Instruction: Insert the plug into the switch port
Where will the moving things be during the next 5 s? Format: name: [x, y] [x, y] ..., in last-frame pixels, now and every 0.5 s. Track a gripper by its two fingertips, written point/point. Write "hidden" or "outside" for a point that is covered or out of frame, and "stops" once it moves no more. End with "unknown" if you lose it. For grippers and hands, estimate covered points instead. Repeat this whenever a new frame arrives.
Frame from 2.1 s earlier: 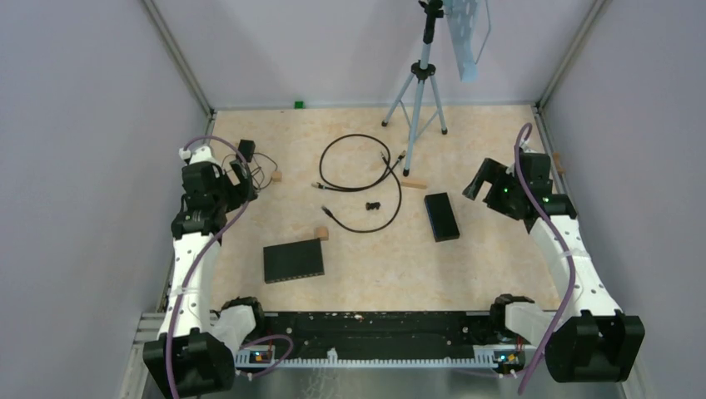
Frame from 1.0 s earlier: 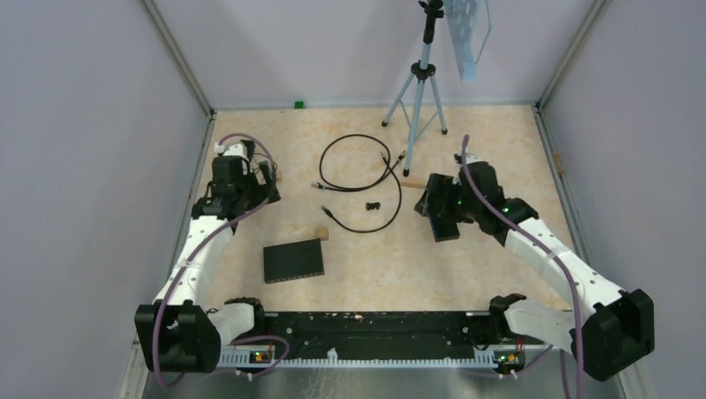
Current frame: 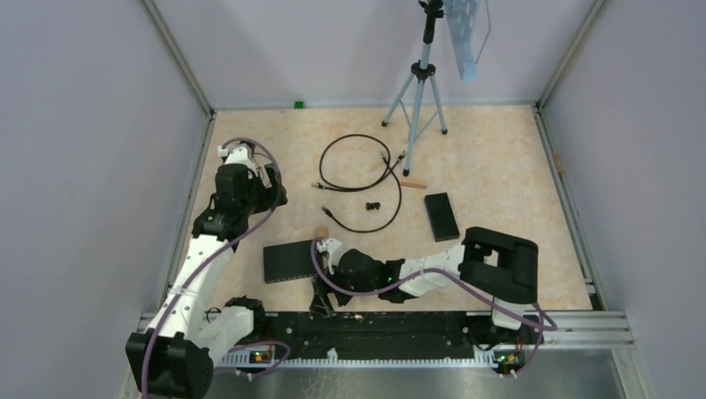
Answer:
black network switch: [293, 260] [292, 260] [293, 250] [291, 243] stops
robot's left gripper: [252, 198]/[282, 190] [243, 200]/[274, 191] [241, 201]/[271, 191] [237, 201]/[267, 190] [237, 202]/[266, 190] [244, 197]/[272, 186] [239, 196]/[269, 186] [227, 207]/[258, 195] [221, 207]/[253, 195] [223, 211]/[255, 198] [226, 211]/[257, 198]
robot's right gripper: [310, 308]/[327, 291] [303, 293]/[320, 276] [308, 261]/[327, 248] [314, 275]/[331, 260] [308, 247]/[328, 233] [348, 242]/[371, 226] [349, 240]/[370, 222] [324, 216]/[348, 194] [329, 220]/[353, 197] [335, 211]/[354, 189] [346, 239]/[361, 222]

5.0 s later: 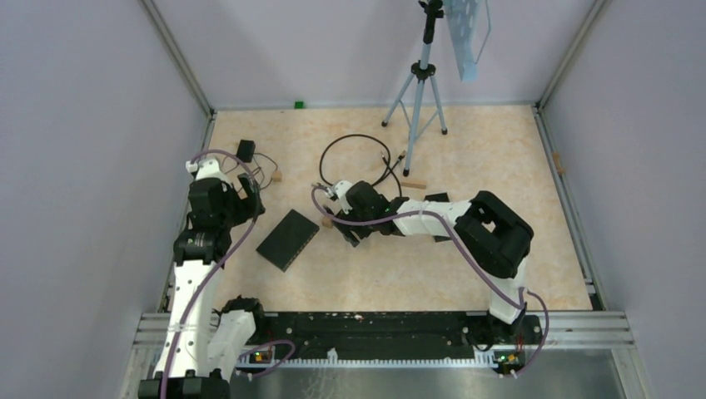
short black network cable: [373, 204] [373, 204] [381, 201] [388, 225] [392, 247] [393, 255] [395, 258] [396, 256] [397, 248] [398, 231] [400, 221]
looped black network cable: [356, 165] [356, 165] [357, 165] [358, 174] [359, 182] stops
robot's left gripper: [226, 211]/[257, 199] [227, 211]/[258, 199] [233, 209]/[263, 198] [249, 203]/[278, 197] [251, 203]/[280, 197] [249, 205]/[278, 198] [248, 205]/[277, 198] [246, 205]/[276, 198] [249, 184]/[278, 177] [259, 155]/[280, 146] [320, 189]/[336, 182]
robot's right gripper: [346, 238]/[360, 222] [342, 228]/[348, 222] [359, 221]/[360, 220] [371, 255]/[372, 255] [376, 284]/[380, 276] [355, 283]/[363, 265] [356, 294]/[363, 278] [357, 284]/[357, 283] [358, 263]/[359, 262] [365, 224]/[365, 223] [372, 213]/[373, 211]

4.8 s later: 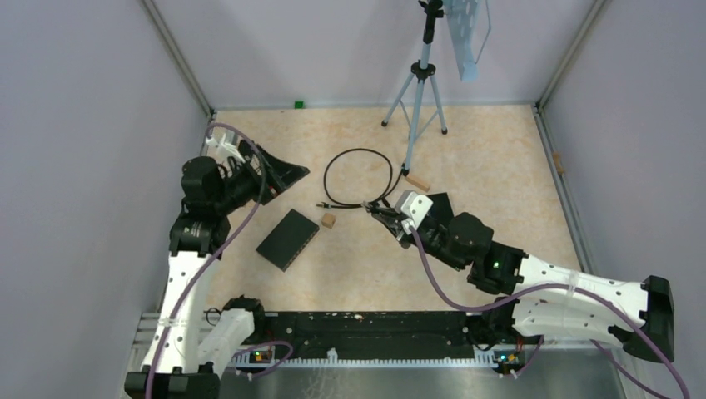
short black network cable: [402, 219] [397, 224] [399, 224] [399, 223] [399, 223] [398, 222] [398, 222] [398, 222] [395, 224] [392, 231] [392, 233]
robot's left gripper: [292, 181]/[307, 169] [359, 193]/[374, 196] [374, 201]/[380, 215] [375, 208]/[378, 221] [376, 211]/[377, 216] [374, 213]/[374, 213] [373, 209]/[373, 209] [367, 200]/[376, 214] [282, 191]/[312, 183] [256, 240]/[283, 224] [264, 245]/[288, 231]
robot's right gripper: [374, 210]/[375, 208] [368, 223]/[369, 222] [367, 228]/[368, 227] [371, 222]/[372, 221] [373, 219]/[374, 218] [370, 225]/[376, 210] [368, 220]/[371, 211] [369, 217]/[370, 215] [367, 228]/[368, 227] [361, 254]/[362, 252] [359, 256]/[359, 254]

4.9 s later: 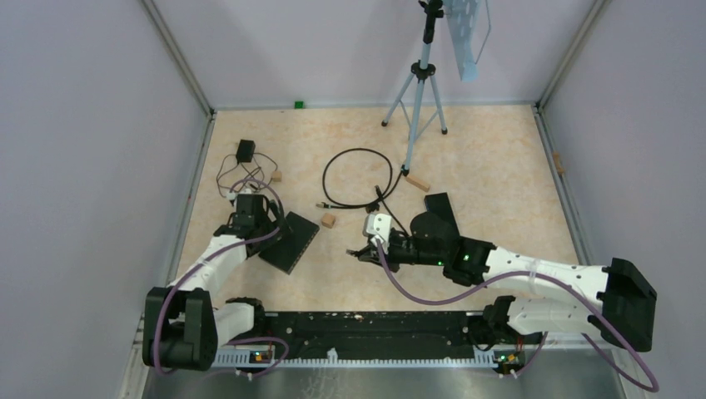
black network switch: [289, 241] [304, 247] [320, 250] [331, 253] stops
short black network cable: [392, 233] [392, 235] [398, 235] [403, 236] [403, 241] [401, 246] stops
robot's left gripper: [263, 245]/[288, 231] [282, 244]/[301, 234] [307, 238]/[325, 233] [324, 228]/[341, 226] [312, 228]/[335, 225] [313, 244]/[333, 241] [316, 247]/[334, 244] [317, 250]/[330, 249] stops
robot's right gripper: [359, 255]/[359, 254] [360, 259]/[360, 257] [369, 265]/[369, 264] [369, 263]/[370, 262] [370, 277]/[370, 276] [363, 275]/[363, 273] [359, 274]/[360, 273] stops

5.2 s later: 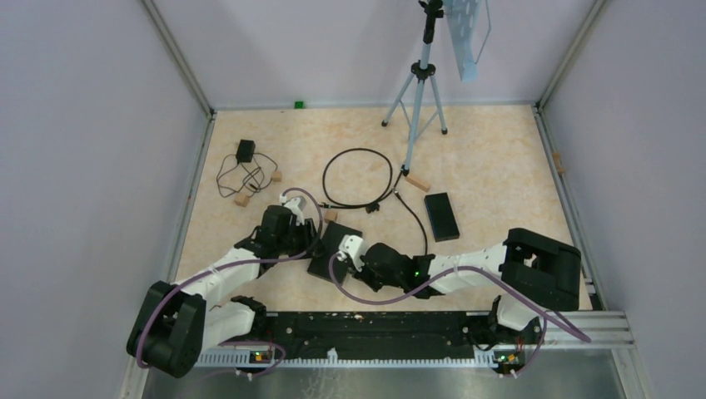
robot's left gripper: [318, 251]/[327, 250] [318, 250]/[327, 249] [318, 247]/[326, 247] [316, 254]/[326, 253] [313, 252]/[327, 251] [302, 255]/[326, 250] [285, 234]/[314, 227] [288, 236]/[317, 229] [292, 237]/[321, 232] stops
robot's right gripper: [357, 274]/[357, 273] [356, 275]/[356, 273] [351, 271]/[351, 270] [350, 272]/[351, 270] [348, 272]/[349, 270] [347, 278]/[350, 271] [368, 234]/[376, 226] [418, 202]/[437, 202] [433, 207]/[458, 211] [428, 208]/[451, 210] [428, 210]/[450, 211]

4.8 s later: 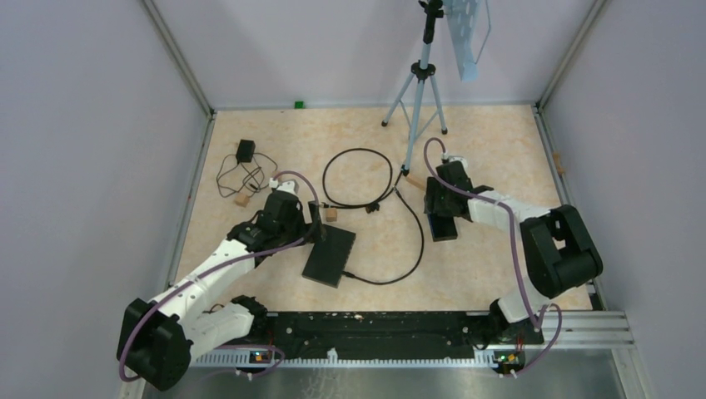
robot's left gripper: [295, 237]/[324, 232] [294, 231]/[323, 227] [259, 198]/[286, 184] [256, 188]/[272, 179] [249, 182]/[260, 176] [250, 186]/[252, 185] [247, 182]/[247, 182] [249, 179]/[249, 179] [252, 172]/[252, 172] [262, 159]/[262, 159] [270, 155]/[270, 155]
robot's right gripper: [429, 208]/[450, 210] [423, 220]/[444, 218] [426, 218]/[454, 217] [427, 214]/[455, 213] [425, 215]/[453, 213] [424, 215]/[451, 213] [423, 212]/[450, 211] [405, 216]/[426, 208] [359, 209]/[374, 193] [314, 205]/[328, 195] [291, 200]/[304, 191]

